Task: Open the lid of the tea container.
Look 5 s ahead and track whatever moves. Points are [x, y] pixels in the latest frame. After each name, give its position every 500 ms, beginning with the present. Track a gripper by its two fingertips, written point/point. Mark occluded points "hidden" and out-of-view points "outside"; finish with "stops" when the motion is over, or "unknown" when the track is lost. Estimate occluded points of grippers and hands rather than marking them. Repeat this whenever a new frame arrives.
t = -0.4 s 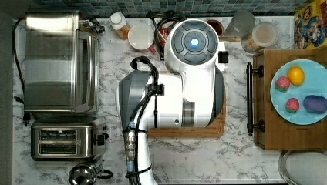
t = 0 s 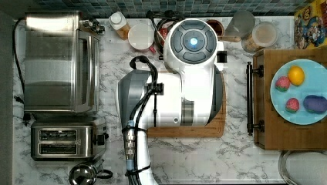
gripper: [184, 69]/[181, 65] [188, 74]/[184, 70] [200, 97]/[191, 86] [218, 103]/[203, 84] [218, 111]/[204, 92] [217, 110]/[205, 92] [222, 113]/[210, 94] [221, 114]/[209, 96] [217, 116]/[205, 99] [215, 114]/[207, 101] [214, 112]/[208, 102]

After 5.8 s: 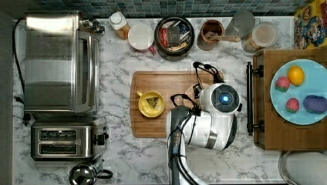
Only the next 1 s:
round wooden lid: [200, 100] [194, 96] [190, 94]
gripper: [211, 106]/[206, 97] [208, 103]/[199, 94] [198, 97]/[188, 90]

